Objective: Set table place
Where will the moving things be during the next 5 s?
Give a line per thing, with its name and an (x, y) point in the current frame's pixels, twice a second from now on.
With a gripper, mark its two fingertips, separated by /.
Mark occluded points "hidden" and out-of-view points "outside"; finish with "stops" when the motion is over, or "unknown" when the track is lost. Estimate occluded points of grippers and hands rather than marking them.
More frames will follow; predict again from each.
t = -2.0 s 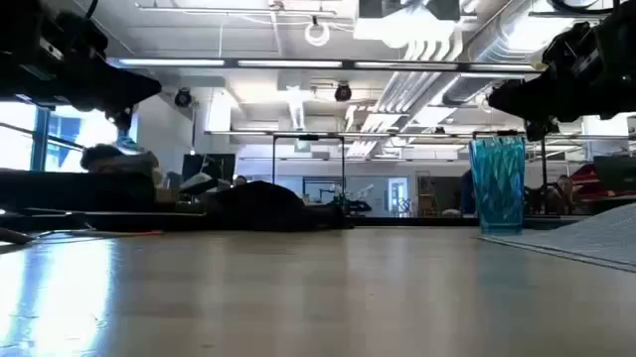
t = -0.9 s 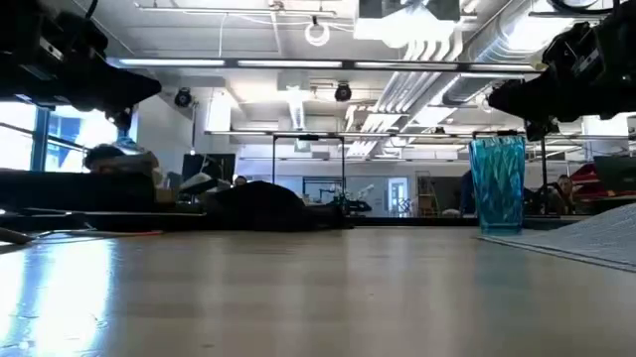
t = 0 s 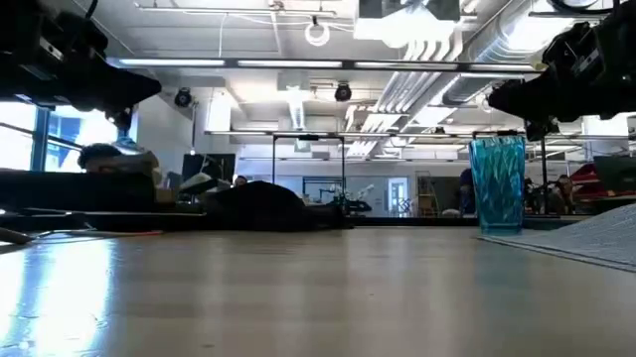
grey woven placemat: (591, 238) (591, 238) (591, 238) (591, 238) (591, 238) (591, 238) (582, 241) (537, 256) (485, 268) (493, 266) (491, 266)
left gripper: (160, 85)/(158, 89) (160, 85)/(158, 89) (162, 50)/(159, 55) (254, 78)/(251, 83) (390, 120)/(386, 125) (509, 176)/(505, 180) (518, 243)/(514, 244) (392, 245)/(387, 244) (317, 243)/(313, 241) (332, 242)/(328, 241) (332, 244)/(328, 243)
right gripper: (489, 99)/(492, 103) (489, 99)/(492, 103) (489, 99)/(492, 103) (489, 99)/(492, 103) (489, 99)/(492, 103) (490, 99)/(493, 103) (494, 98)/(497, 102) (492, 110)/(495, 114) (472, 142)/(475, 146) (382, 181)/(379, 178) (358, 211)/(355, 207)

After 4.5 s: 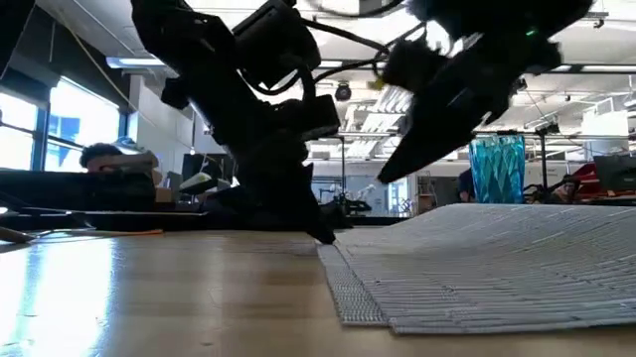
grey woven placemat: (493, 266) (491, 266) (489, 266) (482, 235) (436, 231) (427, 230) (423, 229) (424, 230) (387, 228) (354, 227) (346, 228)
right gripper: (382, 181)/(379, 178) (358, 211)/(355, 207) (335, 241)/(332, 237) (374, 246)/(369, 242) (419, 219)/(415, 216) (459, 209)/(455, 207) (450, 238)/(441, 232) (432, 246)/(423, 240) (424, 244)/(418, 240) (425, 217)/(421, 215) (443, 228)/(438, 225)

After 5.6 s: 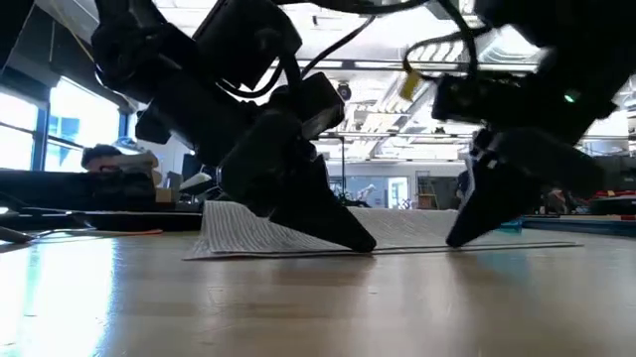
grey woven placemat: (350, 230) (412, 233) (474, 235) (537, 238) (552, 241) (552, 241) (542, 230) (560, 226) (534, 236) (520, 242) (513, 259)
blue translucent cup: (498, 184) hidden hidden hidden hidden (516, 184) (516, 184) (516, 184) hidden hidden (516, 184)
left gripper: (373, 249)/(369, 247) (389, 240)/(385, 239) (405, 232)/(400, 230) (421, 223)/(416, 222) (408, 244)/(404, 243) (408, 244)/(404, 243) (403, 245)/(399, 244) (404, 239)/(400, 238) (422, 221)/(418, 219) (404, 247)/(400, 245) (374, 250)/(370, 248)
right gripper: (453, 247)/(448, 242) (456, 249)/(450, 243) (459, 251)/(453, 245) (462, 253)/(455, 246) (439, 249)/(432, 243) (426, 245)/(420, 240) (517, 242)/(510, 239) (567, 244)/(559, 240) (493, 247)/(485, 243) (507, 237)/(499, 233) (611, 198)/(605, 194)

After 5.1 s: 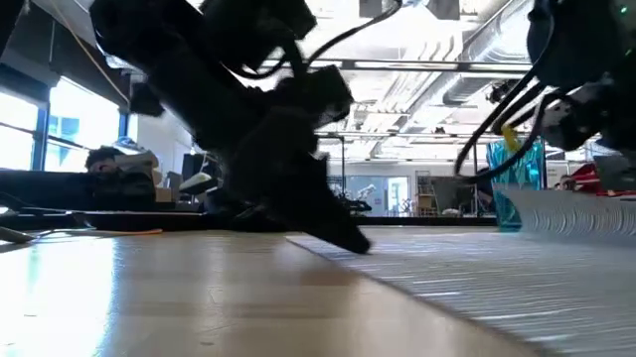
grey woven placemat: (512, 263) (388, 263) (372, 261) (357, 264) (344, 273) (331, 282) (323, 288) stops
left gripper: (368, 251)/(364, 249) (300, 159)/(295, 159) (268, 216)/(263, 216) (230, 252)/(228, 250) (181, 254)/(185, 251) (133, 256)/(143, 251) (115, 224)/(128, 219) (166, 184)/(180, 182) (222, 182)/(242, 182) (249, 199)/(273, 198) (277, 176)/(282, 175)
right gripper: (632, 190)/(626, 186) (561, 185)/(555, 182) (607, 164)/(602, 159) (634, 151)/(631, 145) outside outside outside (550, 176)/(543, 171) (453, 159)/(449, 156) (464, 205)/(460, 200) (454, 190)/(449, 185)

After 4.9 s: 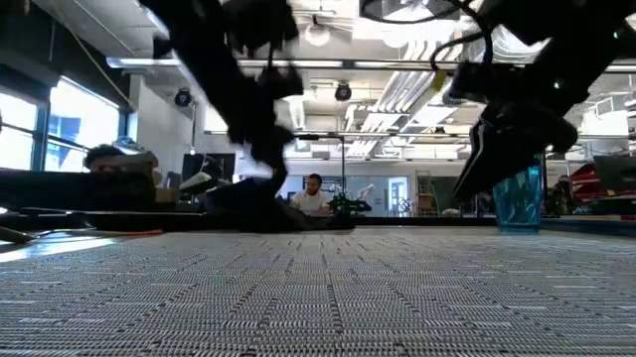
black cloth napkin: (266, 206) (289, 173) (286, 163) (284, 166) (294, 157) (335, 112) (359, 109) (345, 109) (355, 113) (364, 116) (366, 122)
right gripper: (459, 199)/(455, 194) (432, 153)/(427, 149) (428, 169)/(423, 165) (432, 210)/(427, 206) (435, 153)/(431, 149) outside outside outside outside (521, 14)/(517, 10) outside

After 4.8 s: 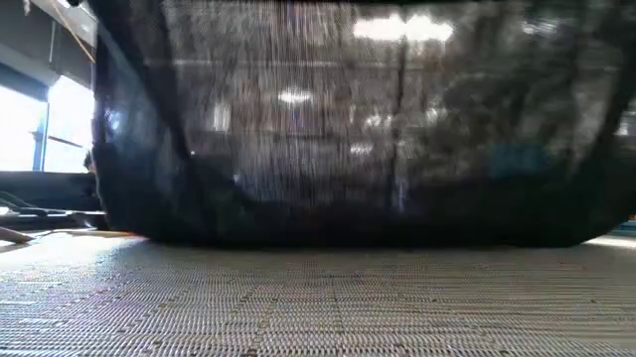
black cloth napkin: (364, 121) (370, 124) (378, 186) (383, 197) (376, 202) (407, 216) (390, 228) (388, 229) stops
left gripper: outside outside (190, 126)/(194, 122) (205, 141)/(209, 137) (203, 146)/(207, 142) (183, 143)/(171, 136) (206, 179)/(217, 174) (206, 190)/(216, 185) (206, 201)/(215, 197) (207, 211)/(214, 209) (221, 205)/(228, 203)
right gripper: outside outside (532, 119)/(528, 114) (530, 162)/(526, 158) (518, 180)/(514, 176) (518, 182)/(514, 178) (512, 190)/(510, 184) stops

